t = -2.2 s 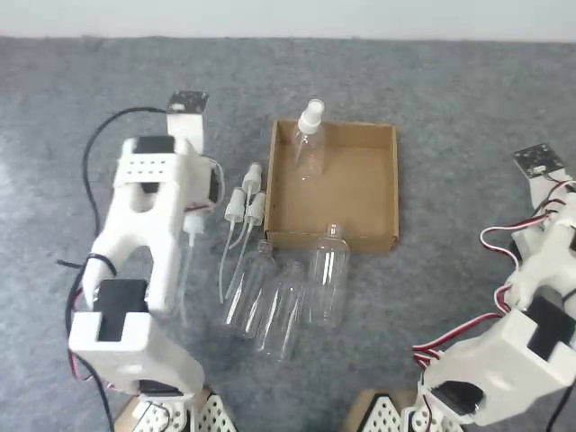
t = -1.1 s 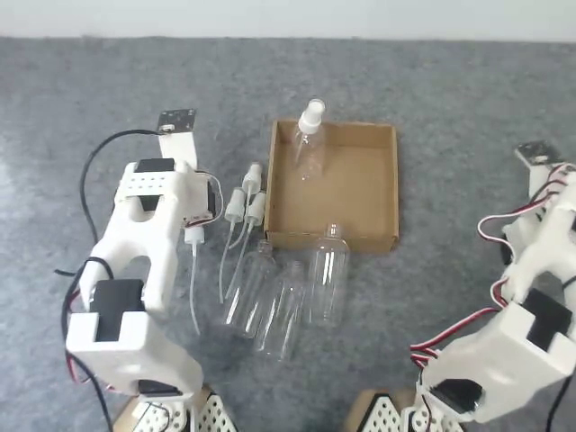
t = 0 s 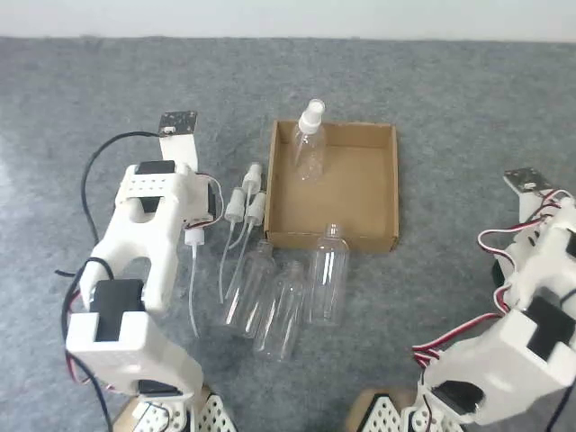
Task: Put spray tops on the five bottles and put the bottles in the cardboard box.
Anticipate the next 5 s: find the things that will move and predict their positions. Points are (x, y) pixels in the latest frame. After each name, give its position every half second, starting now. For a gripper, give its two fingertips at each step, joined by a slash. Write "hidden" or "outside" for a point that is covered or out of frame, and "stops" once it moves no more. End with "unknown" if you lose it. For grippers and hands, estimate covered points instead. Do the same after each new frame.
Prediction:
white spray top with tube: (193, 261) (193, 261) (193, 261) (193, 261) (193, 261) (191, 248) (180, 218) (179, 182) (190, 146) (189, 141) (189, 136)
clear plastic bottle: hidden hidden hidden hidden hidden hidden hidden hidden (302, 245) (289, 245) (277, 245)
left gripper: (184, 220)/(203, 221) (184, 220)/(203, 221) (184, 220)/(203, 221) (184, 220)/(203, 221) (184, 220)/(203, 221) (184, 206)/(202, 207) (163, 165)/(185, 164) (155, 126)/(181, 124) (163, 96)/(192, 95) (157, 92)/(187, 91) (151, 89)/(181, 87)
right gripper: (498, 277)/(528, 268) (493, 257)/(524, 248) (477, 230)/(508, 220) (481, 221)/(517, 217) (475, 229)/(513, 225) (475, 195)/(513, 189) (406, 218)/(443, 205) (337, 239)/(373, 218) (279, 252)/(315, 223) (264, 248)/(298, 215) (249, 244)/(281, 206)

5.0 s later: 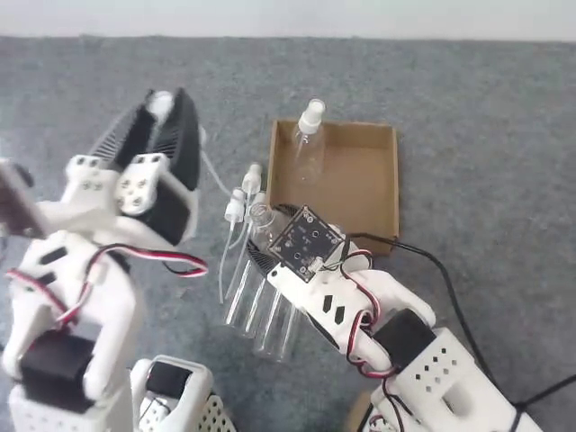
white spray top with tube: (189, 136) (233, 173) (263, 192) (275, 188) (285, 187) (317, 144) (289, 139) (336, 122) (390, 89) (379, 95) (376, 103)
clear plastic bottle: (277, 245) (280, 249) (292, 229) (295, 224) (298, 223) (323, 183) (295, 182) (333, 163) (377, 125) (369, 129) (366, 135)
left gripper: (151, 89)/(181, 87) (209, 131)/(235, 130) (247, 157)/(269, 158) (209, 143)/(243, 144) (179, 147)/(219, 148) (217, 207)/(257, 220) (240, 210)/(293, 243) (240, 210)/(294, 234) (201, 192)/(210, 194) stops
right gripper: (249, 244)/(281, 206) (250, 248)/(283, 212) (262, 236)/(288, 193) (265, 224)/(295, 188) (268, 217)/(302, 187) (292, 175)/(336, 153) (267, 177)/(310, 158) (306, 156)/(351, 140) (357, 108)/(400, 106) (351, 111)/(391, 109) (349, 119)/(389, 115)

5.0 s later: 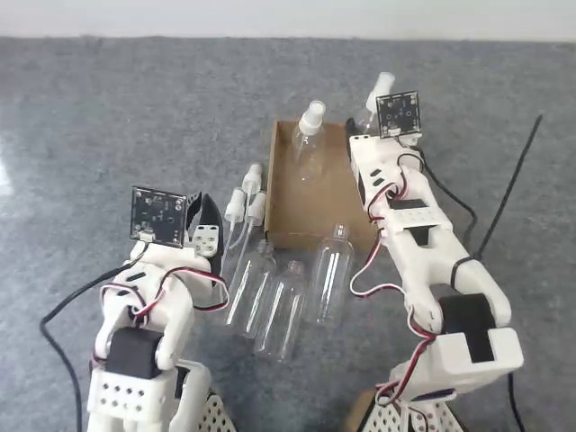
white spray top with tube: (376, 103) (373, 98) (371, 102) (373, 101) (376, 99) (380, 97) (384, 95) (384, 97) (378, 101) (361, 111) (363, 111)
right gripper: (349, 119)/(389, 115) (347, 114)/(388, 111) (346, 117)/(385, 112) (348, 117)/(387, 114) (350, 117)/(389, 114) (350, 116)/(391, 113) (350, 116)/(392, 112) (349, 122)/(394, 108) (345, 127)/(389, 112) (335, 140)/(379, 119) (338, 138)/(389, 118)

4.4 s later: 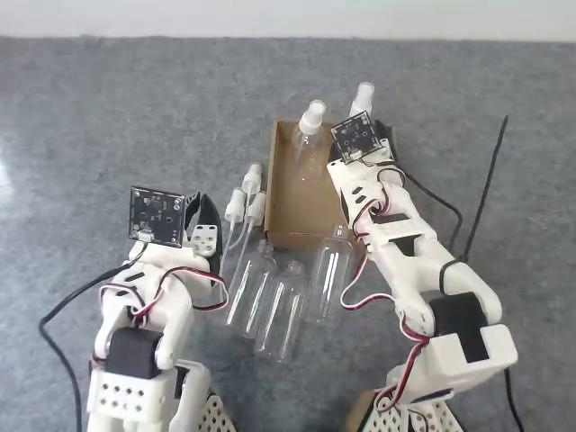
clear plastic bottle: (330, 277) (330, 277) (330, 277) (330, 277) (330, 277) (330, 277) (330, 277) (330, 277) (328, 278) (326, 279) (374, 259)
left gripper: (199, 192)/(205, 193) (199, 192)/(205, 193) (199, 192)/(205, 193) (199, 192)/(205, 193) (184, 189)/(191, 191) (163, 188)/(170, 189) (148, 191)/(157, 192) (146, 191)/(155, 192) (135, 192)/(144, 192) (123, 193)/(132, 193) (155, 194)/(166, 195)
right gripper: (335, 140)/(377, 120) (338, 138)/(387, 118) (341, 136)/(398, 117) (342, 100)/(403, 82) (347, 108)/(405, 90) (340, 181)/(391, 165) (311, 278)/(360, 266) (305, 293)/(352, 287) (306, 294)/(348, 290) (308, 295)/(344, 293) (355, 279)/(394, 268)

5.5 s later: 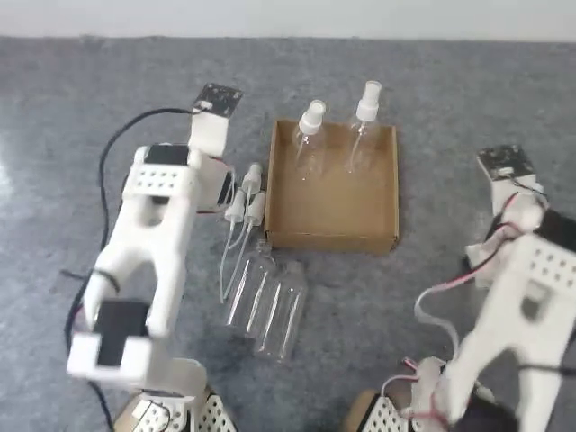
clear plastic bottle: hidden hidden (495, 277) (495, 277) (495, 277) (499, 275) (508, 269) hidden hidden hidden (290, 225)
white spray top with tube: (230, 229) (224, 229) (217, 229) (220, 230) (215, 229) (199, 219) (175, 208) (170, 229) (171, 241) (167, 243) (138, 171)
left gripper: (198, 196)/(225, 203) (207, 196)/(232, 202) (217, 195)/(239, 201) (220, 190)/(241, 197) (219, 192)/(238, 199) (206, 187)/(224, 194) (174, 176)/(194, 180) (167, 197)/(187, 200) (167, 209)/(187, 212) (161, 202)/(182, 204) (113, 129)/(141, 125)
right gripper: (468, 263)/(504, 254) (470, 274)/(507, 265) (472, 286)/(510, 276) (472, 288)/(510, 278) (472, 288)/(510, 278) (476, 285)/(514, 276) (488, 279)/(523, 268) (479, 261)/(513, 248) (467, 256)/(502, 243) (458, 210)/(496, 198) (304, 227)/(338, 201)

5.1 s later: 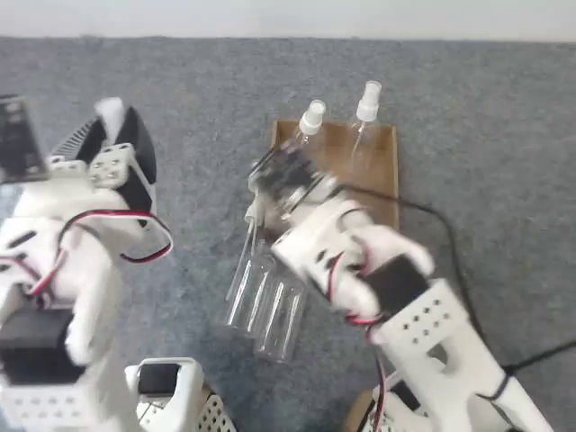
clear plastic bottle: (290, 225) (270, 239) (258, 248) (258, 249) (258, 250) (258, 250) (262, 239) (269, 226) (275, 208) (272, 195) (266, 187)
white spray top with tube: (131, 153) (152, 132) (169, 119) (181, 121) (193, 122) (202, 134) (226, 165) (247, 182) (259, 173) (260, 157) (253, 142)
left gripper: (101, 112)/(131, 106) (120, 87)/(149, 80) (138, 73)/(165, 66) (153, 76)/(179, 69) (168, 78)/(193, 72) (179, 93)/(204, 86) (204, 132)/(230, 127) (226, 156)/(252, 155) (213, 161)/(255, 165) (205, 172)/(258, 186) (214, 190)/(267, 215)
right gripper: (265, 234)/(299, 205) (246, 245)/(280, 217) (234, 253)/(268, 225) (234, 255)/(268, 226) (235, 256)/(268, 227) (235, 257)/(268, 228) (233, 242)/(271, 213) (239, 229)/(273, 196) (248, 214)/(283, 181) (246, 197)/(286, 169) (237, 181)/(279, 159)

